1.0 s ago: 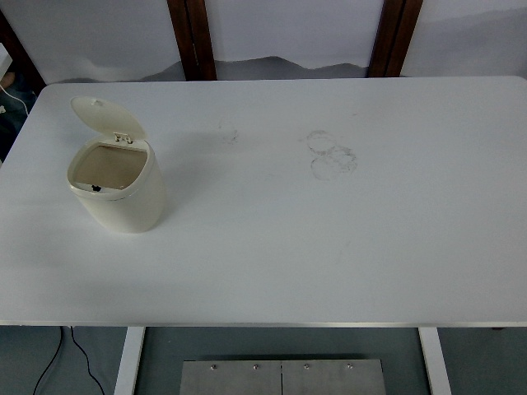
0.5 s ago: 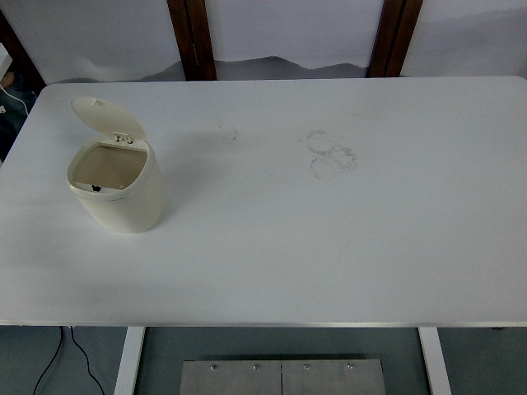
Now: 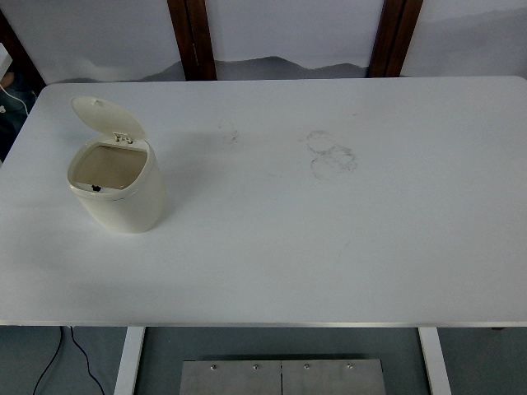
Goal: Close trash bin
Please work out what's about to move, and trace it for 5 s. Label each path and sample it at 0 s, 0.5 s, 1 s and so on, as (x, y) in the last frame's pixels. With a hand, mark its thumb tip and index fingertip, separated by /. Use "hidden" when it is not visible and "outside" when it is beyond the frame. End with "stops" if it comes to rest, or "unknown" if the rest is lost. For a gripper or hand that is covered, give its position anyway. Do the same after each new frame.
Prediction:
cream trash bin lid: (109, 118) (109, 118) (109, 118) (109, 118) (109, 118) (109, 118) (106, 125) (104, 150) (105, 155) (106, 159) (107, 163)
black and white robot hand: outside outside outside (26, 35)/(7, 5) (109, 42)/(89, 16) (140, 58)/(127, 26) (146, 117)/(140, 77) (135, 156)/(134, 116) (119, 164)/(117, 124) (115, 171)/(114, 132) (111, 178)/(110, 141)

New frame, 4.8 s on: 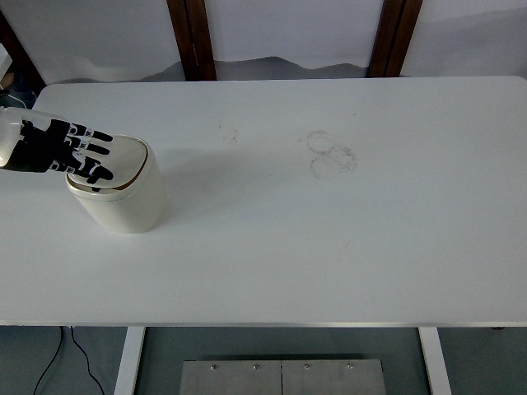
black and white robot hand: (112, 177)/(111, 139) (109, 180)/(108, 143) (108, 180)/(107, 143) (110, 149)/(110, 110) (110, 63)/(110, 20) outside outside outside outside outside outside

